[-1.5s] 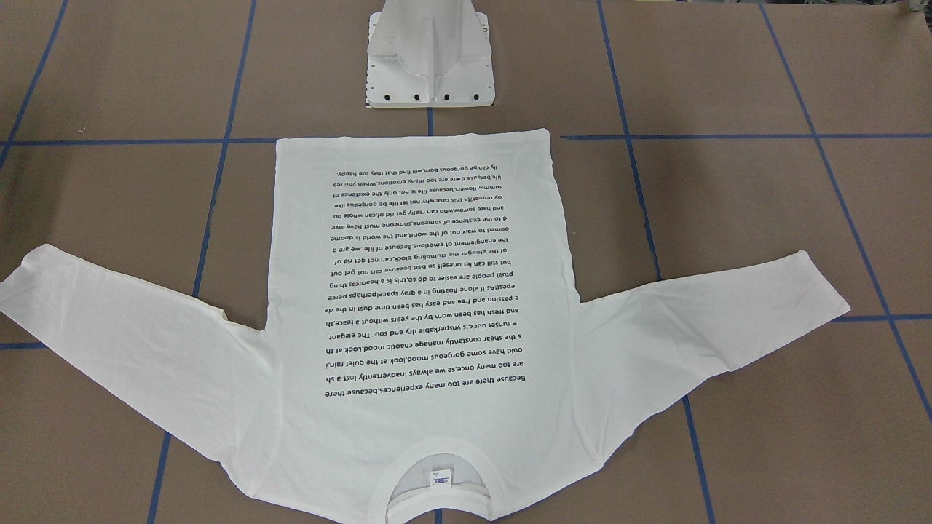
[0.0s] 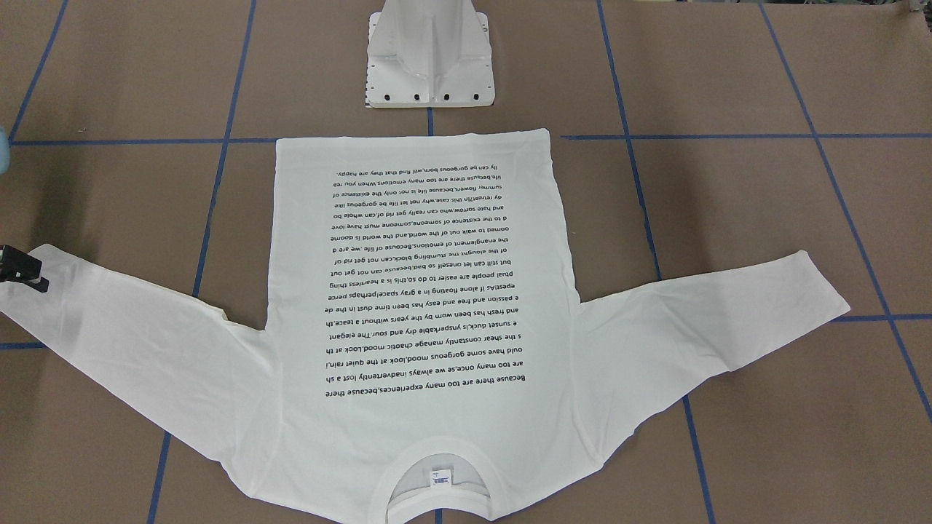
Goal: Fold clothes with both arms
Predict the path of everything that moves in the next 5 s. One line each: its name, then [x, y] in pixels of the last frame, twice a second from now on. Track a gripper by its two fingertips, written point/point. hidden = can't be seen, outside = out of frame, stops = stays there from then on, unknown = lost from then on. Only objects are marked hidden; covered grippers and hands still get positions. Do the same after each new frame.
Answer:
white long-sleeved printed shirt: [422, 332] [422, 332] [422, 332] [422, 332] [422, 332] [422, 332] [422, 332] [422, 332] [428, 332] [436, 333] [450, 333]
robot's right gripper: [43, 289]/outside [45, 286]/outside [36, 283]/outside [32, 284]/outside [29, 287]/outside [25, 289]/outside [8, 292]/[7, 292] [2, 294]/[1, 294] [33, 308]/[32, 308] [95, 328]/[94, 328] [213, 319]/[212, 319]

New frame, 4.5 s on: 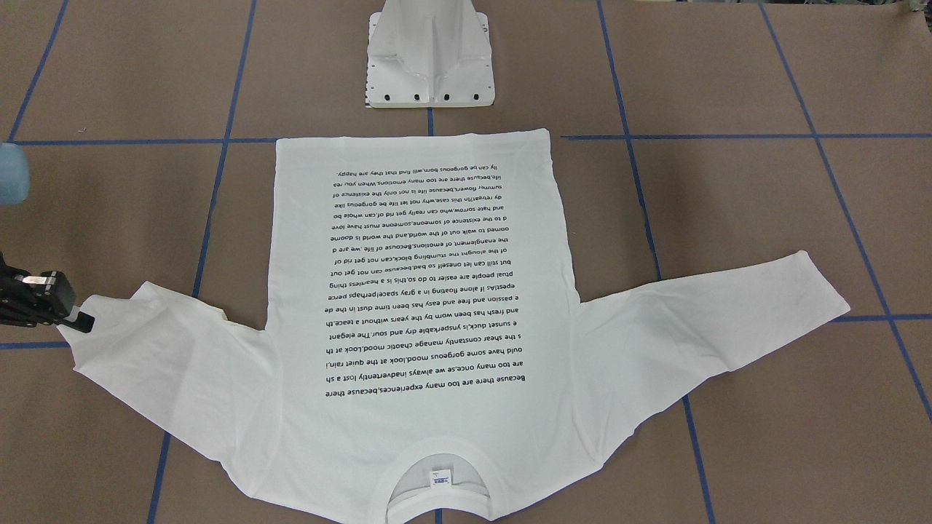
white long-sleeved printed shirt: [435, 333] [449, 333] [463, 332] [472, 331] [478, 329] stops
robot's left gripper: outside outside outside outside outside outside outside outside outside outside [906, 257]/[858, 253]
robot's right gripper: [92, 328]/[91, 328] [208, 320]/[207, 320] [342, 282]/[341, 283] [429, 258]/[428, 259] [470, 243]/[469, 244] [502, 250]/[501, 251] [522, 265]/[521, 266] [548, 290]/[547, 291] [573, 283]/[544, 298] [574, 271]/[521, 292] [452, 294]/[394, 307]

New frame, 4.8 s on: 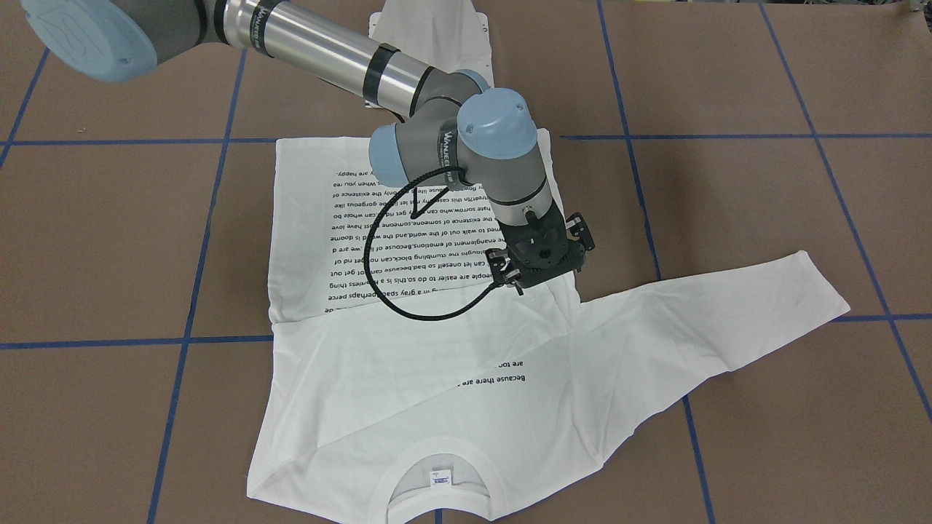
robot's left gripper: outside/[919, 246] [876, 258]/[830, 259] [871, 275]/[824, 280] [860, 284]/[814, 291] [856, 283]/[812, 290] [849, 281]/[808, 287] [845, 282]/[813, 288] [843, 283]/[815, 288] [838, 285]/[819, 288] [827, 287]/[826, 287] [814, 283]/[813, 283]
robot's right gripper: [531, 276]/[475, 291] [354, 305]/[292, 319] [205, 307]/[138, 324] [172, 303]/[104, 320] [173, 302]/[105, 319] [174, 301]/[105, 319] [174, 301]/[106, 318] [175, 300]/[106, 318] [174, 300]/[105, 318] stops

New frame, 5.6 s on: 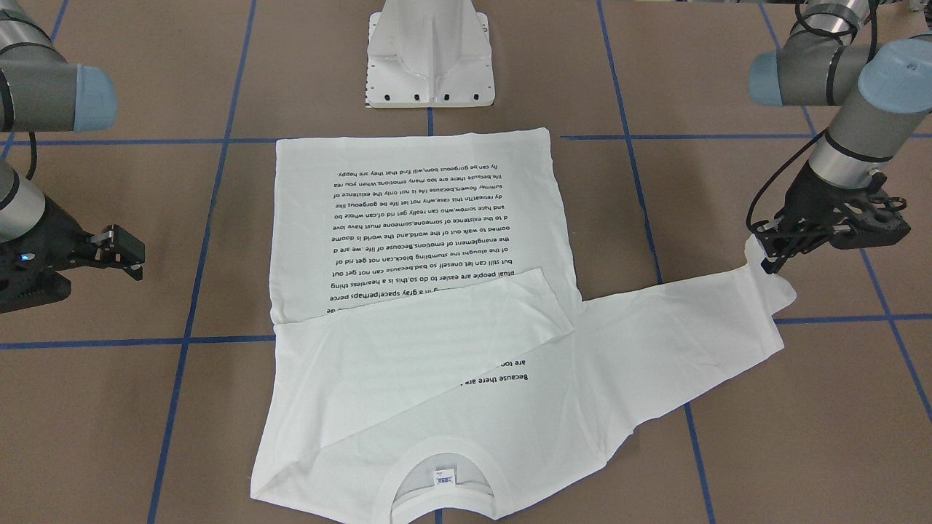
white long-sleeved printed shirt: [476, 329] [456, 329] [437, 329] [422, 329] stops
robot's left gripper: [769, 271]/[768, 271] [671, 263]/[670, 263] [527, 203]/[526, 203] [419, 167]/[418, 167] [389, 233]/[388, 233] [335, 258]/[334, 258] [325, 243]/[325, 243] [339, 244]/[339, 244] [337, 235]/[335, 235] [342, 214]/[305, 209] [397, 216]/[350, 209]
robot's right gripper: [139, 276]/[72, 290] [89, 245]/[23, 259] [64, 225]/outside [58, 224]/outside [56, 224]/outside [57, 225]/outside [62, 223]/outside [63, 223]/outside [71, 227]/[8, 242] [75, 226]/[12, 242] [88, 224]/[26, 240]

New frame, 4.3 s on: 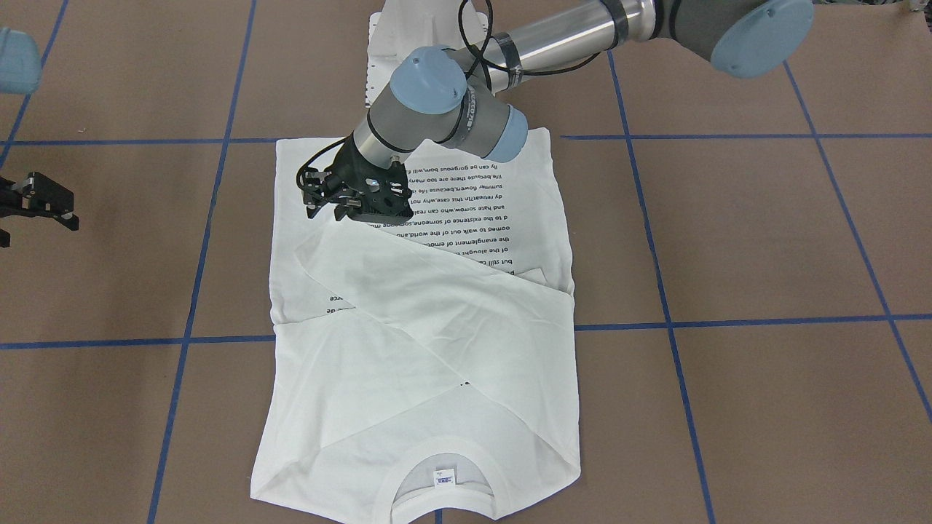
robot's left gripper: [331, 218]/[313, 215] [375, 214]/[327, 207] [465, 197]/[419, 190] [537, 162]/[489, 155] [598, 163]/[552, 161] [620, 158]/[575, 159] [622, 157]/[577, 158] stops
robot's right gripper: [74, 226]/[11, 242] [79, 225]/[16, 241] [137, 221]/[80, 235] [215, 198]/[162, 208] [275, 168]/[226, 175] [303, 141]/[257, 147] [298, 148]/[253, 151] [298, 151]/[257, 154] [294, 152]/[266, 154] stops

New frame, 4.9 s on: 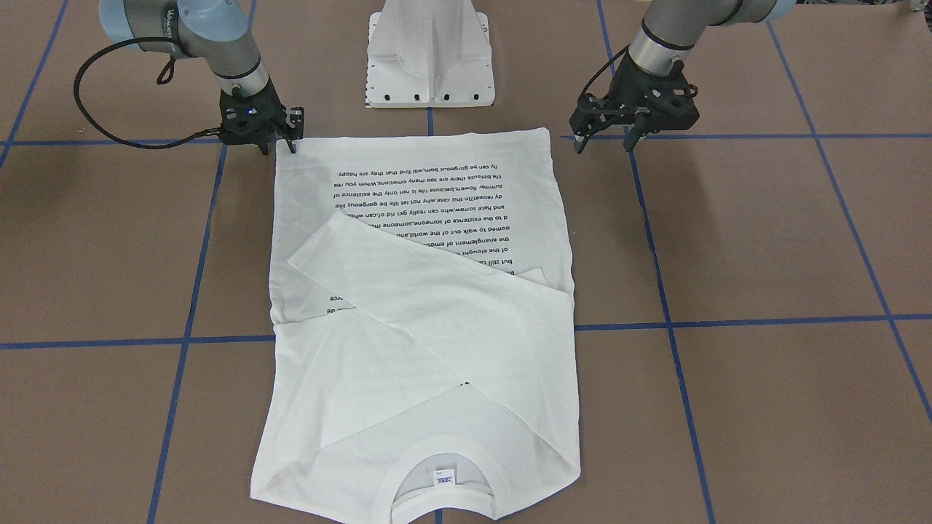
robot's left gripper: [624, 151]/[578, 152] [624, 151]/[578, 151] [623, 151]/[578, 151] [622, 150]/[577, 151] [620, 149]/[575, 150] [590, 126]/[548, 130] [568, 118]/[529, 124] [569, 125]/[532, 132] [562, 131]/[529, 136] [557, 135]/[528, 140] [550, 138]/[535, 141]
robot's right gripper: [293, 152]/[267, 153] [293, 151]/[268, 153] [296, 146]/[271, 148] [294, 145]/[280, 146] [289, 143]/[287, 143] stops

